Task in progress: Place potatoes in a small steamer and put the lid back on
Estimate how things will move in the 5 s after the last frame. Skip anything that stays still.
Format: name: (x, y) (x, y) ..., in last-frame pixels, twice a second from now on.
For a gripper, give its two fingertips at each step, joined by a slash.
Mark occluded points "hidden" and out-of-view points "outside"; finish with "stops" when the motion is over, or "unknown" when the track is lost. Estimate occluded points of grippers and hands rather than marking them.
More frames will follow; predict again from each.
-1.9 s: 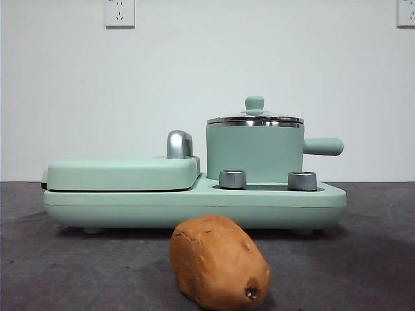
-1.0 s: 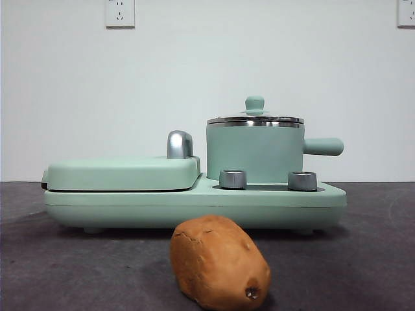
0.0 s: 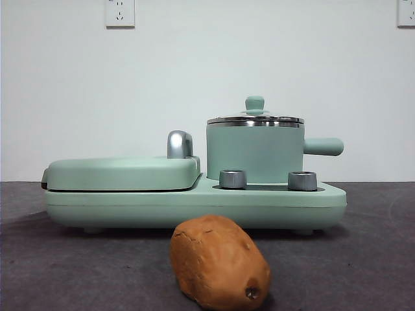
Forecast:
glass lid with green knob: (255, 114) (255, 114) (255, 114) (255, 114) (255, 114) (256, 114) (256, 114) (256, 111) (246, 85) (204, 36) (157, 1)
left gripper: outside (85, 5)/(118, 0) (151, 15)/(188, 3) (205, 53)/(243, 26) (240, 86)/(279, 75) (248, 101)/(283, 93) (248, 106)/(271, 101) (248, 101)/(267, 99) (237, 69)/(258, 68) outside outside
right gripper: outside outside outside outside outside outside outside outside outside (263, 11)/(329, 69) (194, 75)/(275, 120)

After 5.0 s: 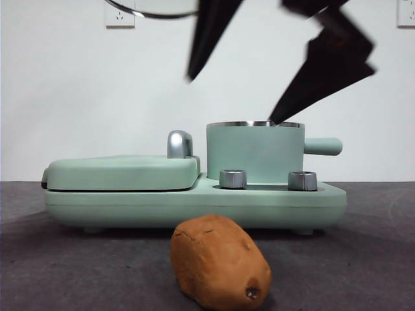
glass lid with green knob: (156, 0) hidden hidden hidden hidden hidden hidden hidden hidden (139, 0) (155, 0)
brown potato: (220, 262) (220, 262) (220, 262) (220, 263) (219, 256) (214, 164) (236, 68) (248, 98) (255, 119) hidden hidden
right gripper: (189, 80)/(271, 123) (159, 168)/(252, 184) (155, 219)/(254, 226) (168, 273)/(259, 260) (187, 264)/(249, 250) (186, 167)/(243, 154) (217, 68)/(261, 64) (232, 100)/(267, 96) (240, 124)/(272, 121) (242, 106)/(285, 110) (293, 25)/(335, 32)

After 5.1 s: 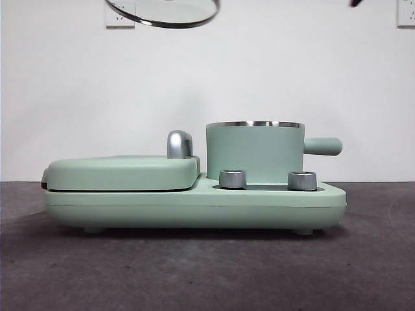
glass lid with green knob: (162, 0) (214, 44) (241, 52) (253, 106) (248, 88) (253, 107) (256, 111) (258, 113) stops
left gripper: outside (207, 26)/(229, 22) (232, 38)/(253, 32) (245, 95)/(264, 91) (239, 77)/(257, 73) (246, 97)/(264, 94) (249, 102)/(267, 98) (250, 107)/(269, 103) (247, 107)/(266, 104) (229, 114)/(277, 102) outside

